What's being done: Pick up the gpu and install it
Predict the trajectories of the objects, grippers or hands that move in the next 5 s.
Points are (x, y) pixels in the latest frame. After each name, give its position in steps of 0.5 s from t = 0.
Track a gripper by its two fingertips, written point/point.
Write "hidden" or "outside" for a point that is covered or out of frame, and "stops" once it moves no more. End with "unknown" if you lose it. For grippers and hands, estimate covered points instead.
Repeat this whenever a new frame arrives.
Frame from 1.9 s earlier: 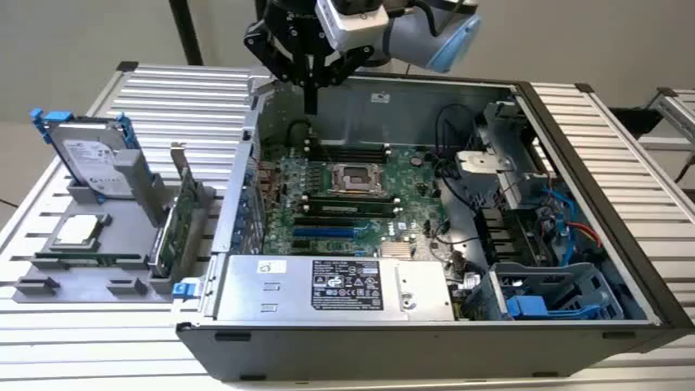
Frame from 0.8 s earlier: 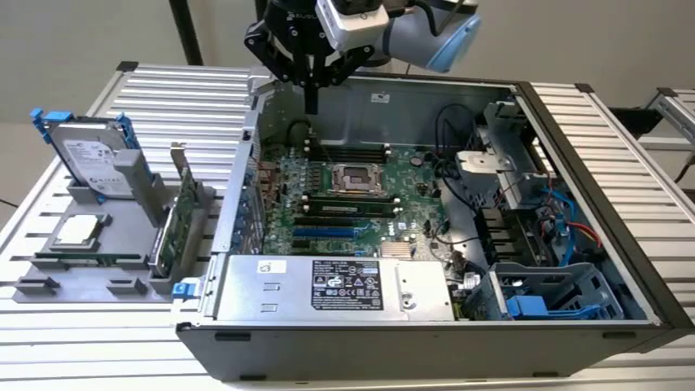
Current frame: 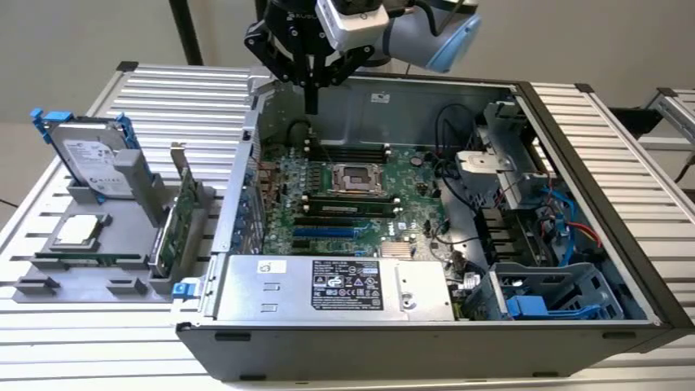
gripper: (314, 111)/(314, 111) (314, 111)/(314, 111) (312, 111)/(312, 111) (304, 111)/(304, 111) (300, 111)/(300, 111) (292, 111)/(292, 111) (277, 110)/(277, 110) (259, 109)/(259, 109) (239, 109)/(239, 109) (219, 108)/(219, 108) (199, 107)/(199, 107)

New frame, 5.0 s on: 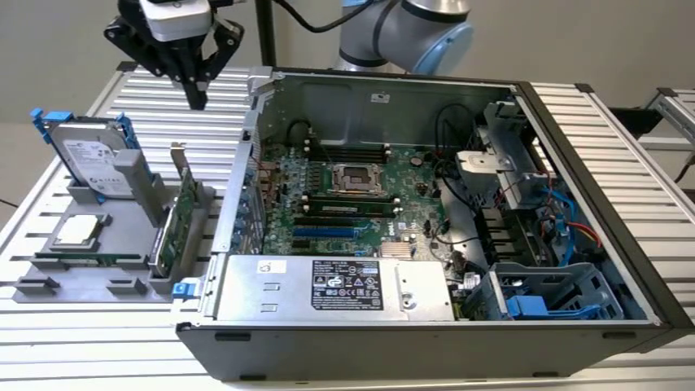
gripper: (199, 107)/(199, 107) (179, 105)/(179, 105) (158, 104)/(158, 104) (146, 104)/(146, 104) (142, 108)/(142, 108) (137, 118)/(137, 118) (131, 130)/(131, 130) (127, 139)/(127, 139) (123, 146)/(123, 146) stops

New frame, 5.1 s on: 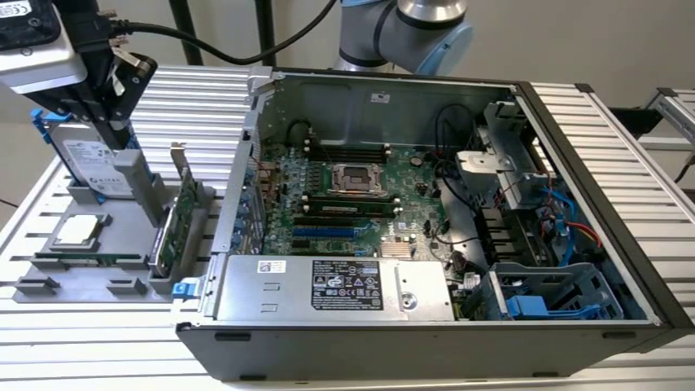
gripper: (124, 145)/(124, 145) (124, 144)/(124, 144) (128, 144)/(119, 143) (162, 137)/(74, 133) (162, 137)/(74, 133) (163, 138)/(76, 135) (166, 145)/(81, 142) (166, 148)/(82, 145) (170, 151)/(86, 148) (172, 157)/(91, 155) (175, 163)/(95, 161)

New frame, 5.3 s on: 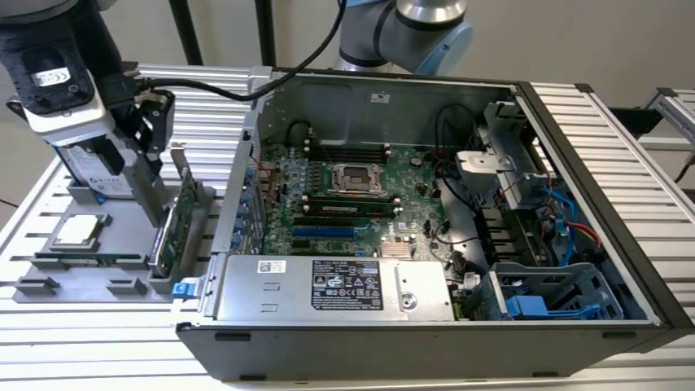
gripper: (176, 167)/(97, 165) (178, 173)/(101, 170) (181, 178)/(104, 176) (183, 184)/(108, 182) (185, 189)/(111, 187) (187, 194)/(114, 192) (189, 199)/(118, 197) (191, 204)/(121, 202) (193, 209)/(124, 207) (195, 213)/(126, 211) (196, 216)/(129, 215)

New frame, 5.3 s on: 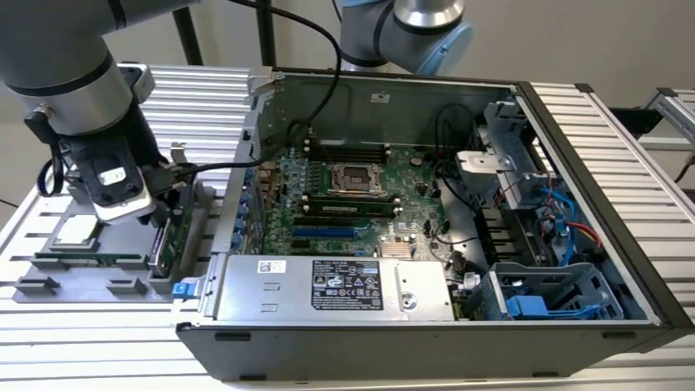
green graphics card: (175, 225) (175, 225) (175, 225) (175, 225) (175, 225) (174, 226) (174, 226) (171, 223) (167, 215) (162, 205) (156, 193)
gripper: (197, 218)/(130, 216) (198, 222)/(132, 220) (199, 225)/(134, 223) (199, 225)/(134, 223) (196, 226)/(138, 224) (171, 230)/(171, 230) (171, 230)/(171, 230) (169, 226)/(169, 226) (164, 216)/(164, 216) (158, 205)/(158, 205) (152, 193)/(152, 193)

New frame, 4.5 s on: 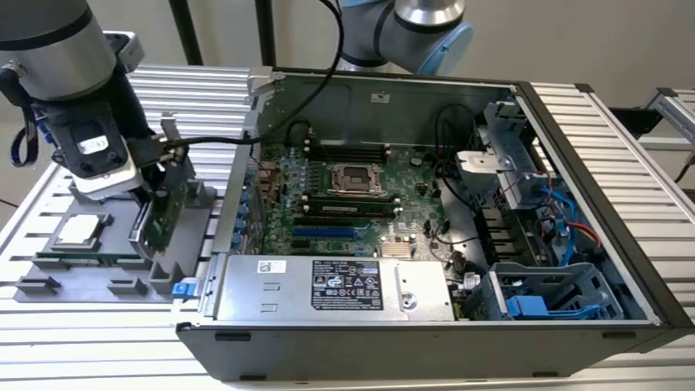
green graphics card: (162, 205) (156, 193) (151, 181) (145, 167) (137, 151) (130, 135) (123, 120) (126, 114) (135, 111) (156, 113) (174, 114)
gripper: (158, 205)/(158, 205) (152, 193)/(152, 193) (146, 180)/(146, 180) (139, 166)/(139, 166) (131, 151)/(131, 151) (122, 134)/(122, 134) (113, 115)/(113, 115) (111, 110)/(111, 110) (133, 110)/(133, 110) (157, 111)/(157, 111) (181, 112)/(181, 112)

